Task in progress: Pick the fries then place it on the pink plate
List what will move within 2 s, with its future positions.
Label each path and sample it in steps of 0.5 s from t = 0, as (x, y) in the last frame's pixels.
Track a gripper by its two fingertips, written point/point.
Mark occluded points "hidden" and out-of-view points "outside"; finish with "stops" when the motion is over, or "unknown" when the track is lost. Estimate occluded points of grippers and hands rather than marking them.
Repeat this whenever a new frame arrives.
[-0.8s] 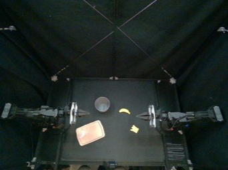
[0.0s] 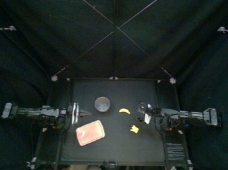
right gripper: (137, 119)/(137, 118) (141, 124)/(142, 121) (140, 129)/(144, 122) (135, 131)/(141, 123) (133, 133)/(139, 124)

